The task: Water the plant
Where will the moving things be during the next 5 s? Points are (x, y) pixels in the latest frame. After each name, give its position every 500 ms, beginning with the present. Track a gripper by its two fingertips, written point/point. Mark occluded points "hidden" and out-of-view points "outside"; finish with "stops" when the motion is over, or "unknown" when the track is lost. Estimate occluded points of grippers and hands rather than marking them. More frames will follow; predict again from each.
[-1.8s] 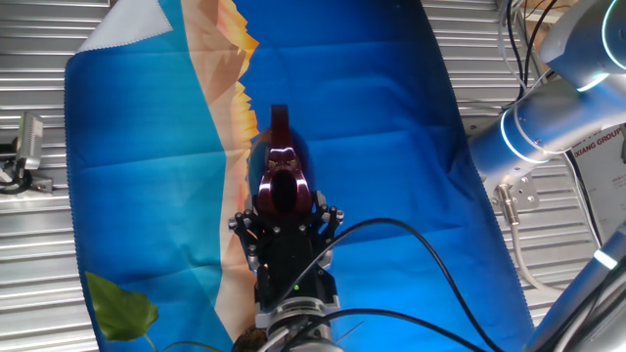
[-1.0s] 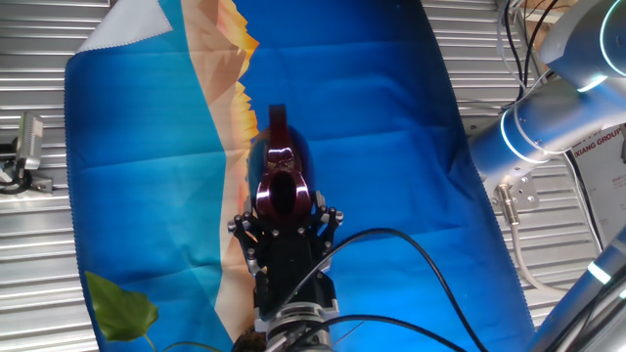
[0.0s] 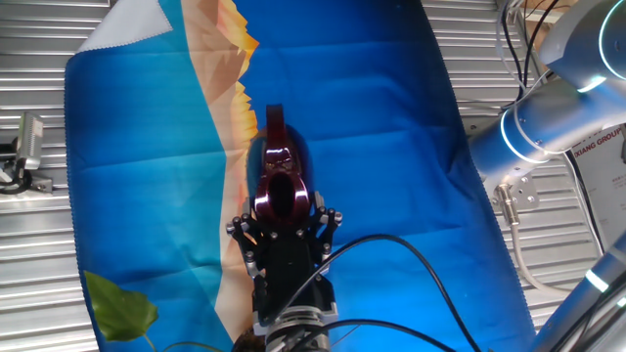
dark red watering can: (280, 185) (278, 188) (277, 191) (277, 195) (277, 197) (277, 199) (278, 202) (278, 204) stops
black two-finger gripper: (248, 194)/(314, 190) (246, 194)/(313, 191) (245, 195)/(312, 194) (245, 197)/(311, 197) (245, 197)/(310, 199) (245, 197)/(309, 202) stops

